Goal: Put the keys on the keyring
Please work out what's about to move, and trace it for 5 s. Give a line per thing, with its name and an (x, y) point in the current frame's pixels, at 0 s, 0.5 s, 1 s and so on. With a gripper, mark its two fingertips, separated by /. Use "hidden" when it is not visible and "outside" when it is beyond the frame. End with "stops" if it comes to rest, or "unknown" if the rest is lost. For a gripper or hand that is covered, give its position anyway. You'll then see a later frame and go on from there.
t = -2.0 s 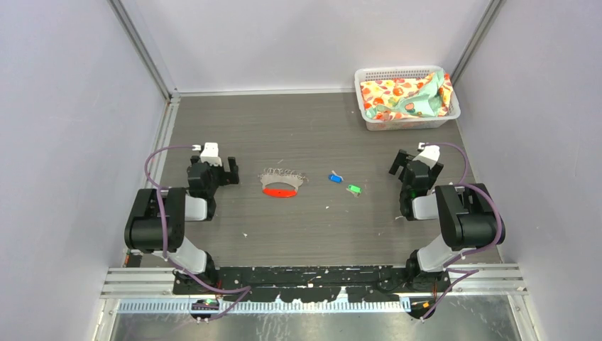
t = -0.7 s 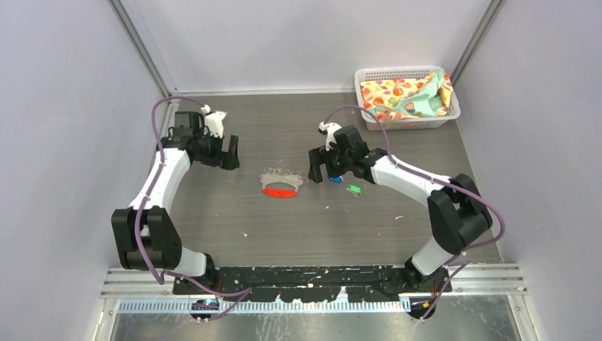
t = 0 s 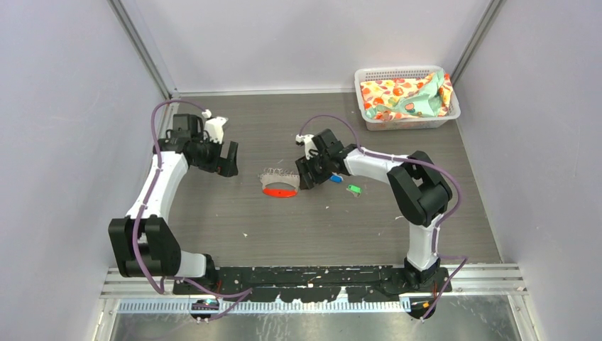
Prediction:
metal keyring holder with red handle: (281, 182) (281, 182) (282, 184) (286, 193) (260, 191) (260, 208) (264, 217) (267, 222) (265, 217) (261, 215) (263, 226)
robot's left gripper: (213, 165)/(236, 172) (212, 163)/(236, 171) (212, 165)/(235, 173) (221, 158)/(242, 175) (241, 174)/(251, 202) (250, 184)/(253, 204) (256, 199)/(257, 207) (257, 199)/(257, 202) (257, 198)/(257, 200) (256, 201)/(256, 202) (256, 214)/(256, 215)
robot's right gripper: (302, 188)/(312, 182) (302, 183)/(308, 179) (306, 181)/(306, 181) (282, 178)/(282, 178) (269, 184)/(269, 184) (264, 196)/(264, 196) (261, 195)/(261, 195) (259, 196)/(259, 196) (256, 197)/(256, 197) (257, 203)/(259, 187) (275, 215)/(278, 179)

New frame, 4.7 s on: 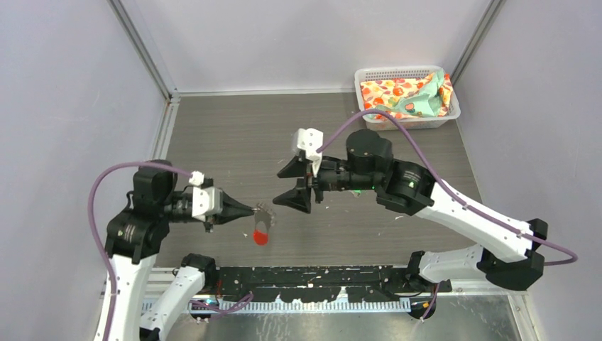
metal keyring holder with red handle: (263, 224) (263, 227) (260, 227) (260, 228) (262, 227) (263, 221) (265, 218) (269, 220) (275, 220) (268, 221) (265, 222)
robot's left gripper: (255, 210)/(255, 211) (256, 214)/(256, 215) (256, 215)/(256, 217) (255, 218)/(255, 219) (256, 210)/(256, 211) (258, 201)/(258, 202) (259, 197)/(259, 198) (260, 193)/(260, 206) (258, 190)/(258, 208) (260, 201)/(259, 211) (260, 204)/(260, 207)
robot's right gripper: (273, 201)/(276, 176) (271, 223)/(274, 186) (261, 213)/(268, 178) (267, 213)/(273, 178) (279, 218)/(280, 189) (266, 215)/(267, 192) (260, 202)/(261, 191) (265, 200)/(265, 200) (270, 204)/(270, 204) (267, 204)/(267, 204) (263, 206)/(263, 206)

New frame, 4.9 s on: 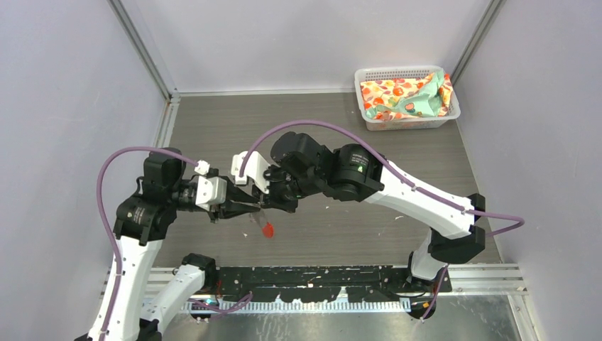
metal keyring holder with red handle: (263, 221) (268, 222) (272, 222) (266, 220) (267, 218) (267, 224) (270, 224) (272, 224) (259, 224) (267, 231) (274, 228)
robot's right gripper: (263, 205)/(263, 205) (263, 213)/(264, 200) (285, 209)/(290, 184) (266, 211)/(267, 197) (264, 209)/(265, 200) (263, 206)/(263, 206) (264, 201)/(264, 201) (268, 206)/(268, 206) (264, 211)/(264, 211) (264, 213)/(264, 213) (269, 215)/(269, 210)

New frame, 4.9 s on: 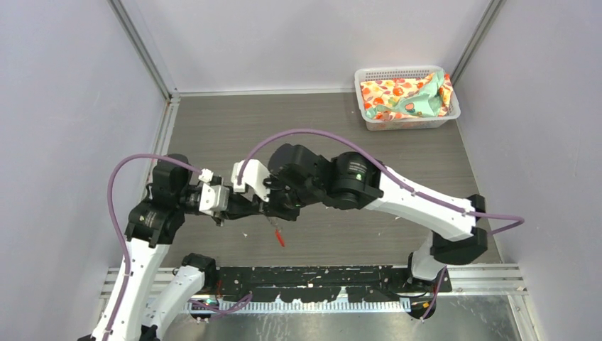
metal keyring holder with red handle: (275, 229) (270, 225) (265, 222) (264, 223) (266, 228) (269, 222) (266, 225) (263, 235) (269, 237) stops
robot's right gripper: (266, 214)/(267, 210) (292, 214)/(295, 192) (272, 218)/(273, 205) (268, 213)/(268, 208) (266, 211)/(266, 211) (268, 212)/(268, 212) (269, 216)/(269, 216) (267, 217)/(267, 217) (267, 220)/(267, 220) (266, 221)/(266, 221) (274, 221)/(277, 200)

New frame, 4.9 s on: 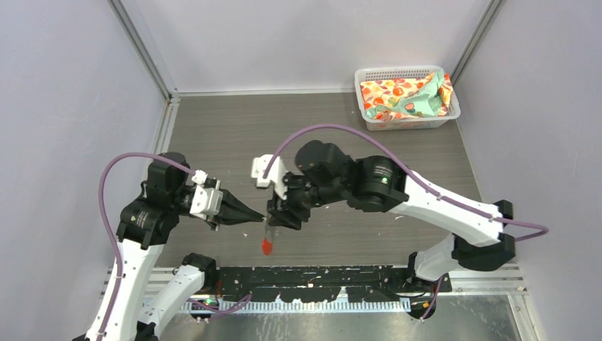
robot's left gripper: (263, 218)/(263, 219) (262, 220)/(262, 221) (260, 219)/(260, 220) (262, 214)/(261, 215) (260, 214)/(260, 215) (260, 216)/(260, 217) (262, 210)/(262, 211) (263, 209)/(263, 210) (264, 209)/(264, 210) (264, 206)/(264, 210) (265, 203)/(263, 215)
robot's right gripper: (270, 222)/(272, 205) (286, 221)/(288, 193) (281, 220)/(283, 195) (281, 216)/(283, 195) (278, 216)/(281, 195) (277, 215)/(278, 197) (270, 214)/(272, 199) (266, 212)/(268, 203) (266, 208)/(266, 208) stops

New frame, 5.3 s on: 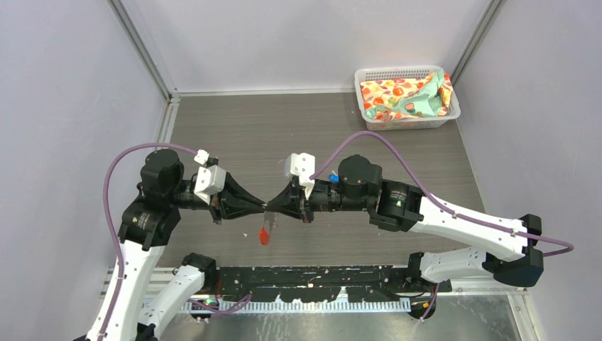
metal keyring holder with red handle: (268, 225) (266, 227) (267, 229) (267, 229) (267, 225) (270, 226) (269, 227) (267, 222) (268, 211) (268, 204) (268, 206)
key with green tag: hidden hidden hidden (354, 189) hidden hidden hidden hidden (301, 202) (288, 205) (274, 205)
robot's left gripper: (265, 204)/(265, 209) (265, 207)/(265, 208) (263, 209)/(263, 210) (264, 211)/(264, 212) (264, 211)/(264, 212) (264, 211)/(263, 212) (264, 211)/(264, 212) (263, 209)/(263, 210) (263, 197)/(264, 198) (262, 191)/(262, 192) (261, 189)/(261, 190)
robot's right gripper: (266, 206)/(266, 206) (265, 210)/(266, 203) (286, 194)/(297, 174) (340, 171)/(355, 170) (352, 191)/(363, 192) (353, 192)/(363, 193) (358, 189)/(362, 189) (356, 187)/(356, 187) (315, 179)/(315, 179) (287, 200)/(287, 200) (274, 191)/(274, 191)

